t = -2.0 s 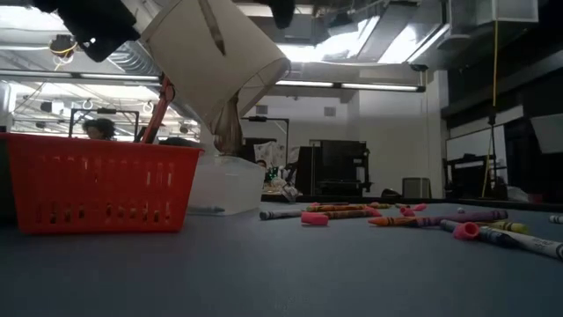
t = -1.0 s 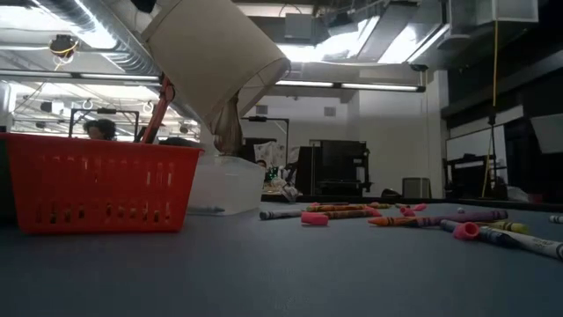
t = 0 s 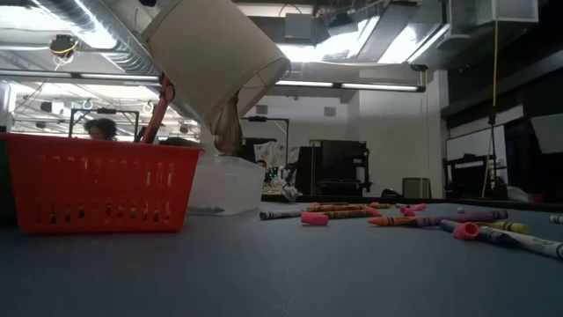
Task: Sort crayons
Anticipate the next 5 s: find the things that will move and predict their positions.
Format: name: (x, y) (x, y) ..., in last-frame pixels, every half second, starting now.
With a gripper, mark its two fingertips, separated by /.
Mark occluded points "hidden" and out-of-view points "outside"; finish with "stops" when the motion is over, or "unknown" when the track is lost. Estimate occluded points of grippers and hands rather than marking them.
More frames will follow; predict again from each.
purple crayon: (463, 218) (463, 218) (463, 218) (463, 218) (463, 218) (463, 218) (458, 221) (459, 224) (427, 187) (338, 90) (265, 11)
robot's left gripper: outside (130, 16)/(128, 13) outside outside outside outside outside (54, 90)/(47, 76) (127, 24)/(118, 7) (129, 25)/(121, 9) (155, 14)/outside
robot's right gripper: outside (207, 23)/(213, 39) (282, 114)/(282, 121) (379, 187)/(368, 193) (459, 189)/(434, 193) (483, 211)/(459, 204) (491, 243)/(468, 233) (480, 239)/(476, 237) (467, 228)/(464, 227) (358, 136)/(357, 136) outside

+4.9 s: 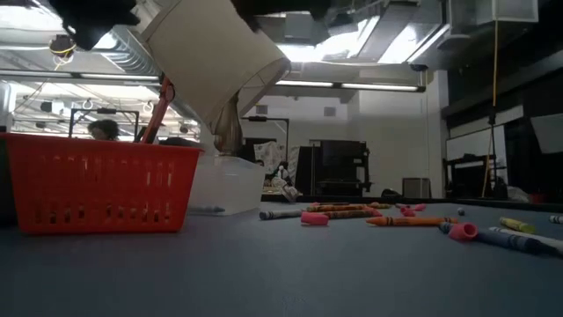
purple crayon: (267, 12) (259, 7) (255, 4) (255, 5) (255, 6) (203, 49) (138, 104) (85, 118) (46, 129) (38, 133) hidden
robot's left gripper: (143, 21)/(137, 5) outside outside outside outside (197, 8)/(196, 6) (143, 90)/(143, 89) (98, 98)/(98, 98) (57, 117)/(57, 117) (53, 121)/(54, 121) (49, 123)/(51, 122)
robot's right gripper: (238, 12)/(239, 13) (215, 0)/(216, 2) outside/(215, 1) outside/(215, 1) outside/(216, 2) (233, 39)/(240, 48) (280, 105)/(284, 107) (276, 130)/(279, 132) (276, 138)/(278, 140) (324, 164)/(321, 162) (398, 151)/(384, 146)

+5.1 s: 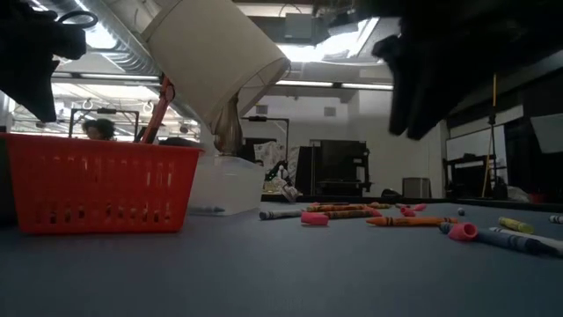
orange crayon: (413, 221) (413, 221) (413, 221) (413, 221) (413, 221) (380, 178) (347, 134) (314, 82) (288, 11) (280, 9) (280, 9)
robot's left gripper: (50, 122)/(53, 121) (51, 122)/(55, 120) (69, 116)/(74, 112) (106, 94)/(110, 87) (158, 84)/(160, 76) (214, 81)/(216, 71) (234, 80)/(236, 69) (236, 77)/(238, 65) (266, 17)/(268, 4) (276, 19)/(278, 8) (283, 3)/outside
robot's right gripper: (411, 141)/(395, 136) (444, 143)/(428, 136) (444, 206)/(428, 197) (451, 226)/(438, 216) (455, 234)/(444, 226) (449, 230)/(449, 230) (407, 200)/(406, 199) (338, 94)/(338, 97) (306, 33)/(307, 37) (298, 33)/(298, 37) (298, 34)/(298, 37)

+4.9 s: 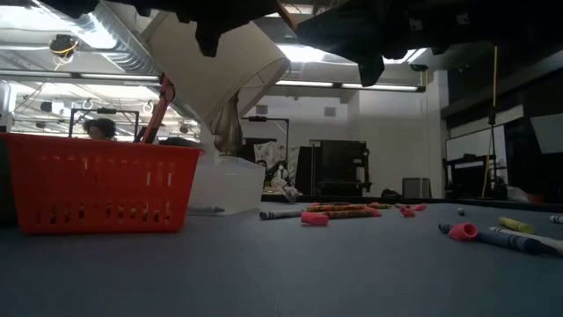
robot's left gripper: (282, 4)/outside outside outside outside outside outside outside outside outside outside outside
robot's right gripper: (298, 34)/(298, 37) (298, 34)/(298, 38) (306, 64)/(305, 77) (327, 118)/(324, 125) (327, 118)/(325, 126) (327, 118)/(325, 126) (327, 119)/(325, 126) (330, 125)/(327, 131) (327, 129)/(325, 134) (347, 188)/(345, 188) (353, 196)/(349, 193)

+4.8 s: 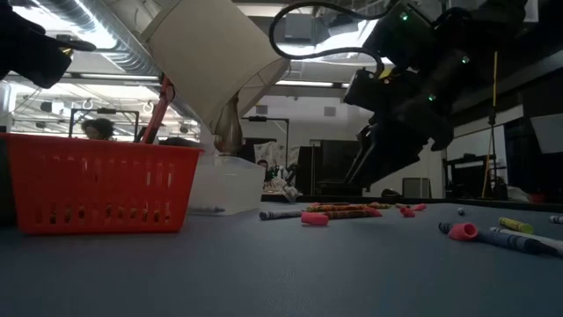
brown crayon: (343, 214) (343, 214) (343, 214) (337, 213) (318, 201) (284, 154) (241, 76) (234, 28) (238, 18) (237, 20) (198, 49)
gray crayon: (285, 214) (285, 214) (285, 214) (280, 214) (269, 213) (262, 212) stops
robot's left gripper: outside outside outside outside (81, 88)/(78, 72) (117, 90)/(113, 77) (164, 88)/(162, 78) (224, 9)/outside (233, 16)/(234, 4) (234, 12)/(234, 11) (219, 12)/(218, 10)
robot's right gripper: (350, 191)/(345, 190) (357, 205)/(352, 201) (360, 230)/(355, 224) (356, 227)/(355, 226) (339, 215)/(339, 215) (295, 162)/(295, 162) (257, 88)/(257, 89) (244, 35)/(244, 37) (242, 27)/(242, 29) (242, 31)/(242, 34) (256, 75)/(256, 89)

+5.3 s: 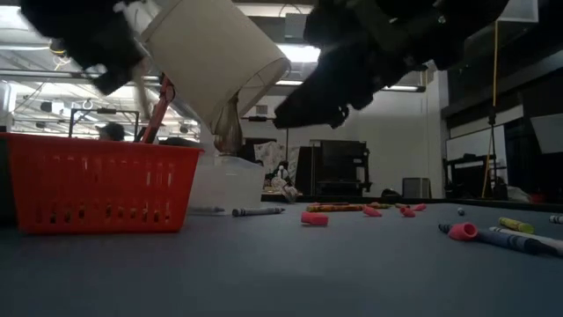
brown crayon: (141, 90) (99, 126) (99, 145) hidden hidden hidden hidden hidden hidden hidden hidden
gray crayon: (259, 211) (259, 211) (259, 211) (259, 211) (261, 211) (260, 210) (255, 210) (259, 206) (274, 173) (237, 98) (226, 58)
clear plastic container: (216, 186) (216, 186) (216, 186) (216, 186) (216, 186) (211, 186) (203, 186) stops
robot's left gripper: (145, 69)/(143, 66) (108, 123)/(107, 122) (105, 130)/(104, 125) (106, 135)/(103, 125) (107, 135)/(104, 124) (107, 135)/(104, 124) (107, 135)/(104, 124) (107, 135)/(104, 124) (139, 121)/(139, 111) (194, 61)/(198, 44) (215, 39)/(220, 18)
robot's right gripper: (274, 116)/(274, 126) (282, 138)/(283, 141) (281, 144)/(281, 145) (277, 172)/(278, 171) (276, 211)/(274, 207) (280, 221)/(277, 217) (281, 222)/(281, 222) (286, 218)/(286, 218) (305, 176)/(304, 176) (266, 105)/(265, 105) (250, 68)/(249, 68)

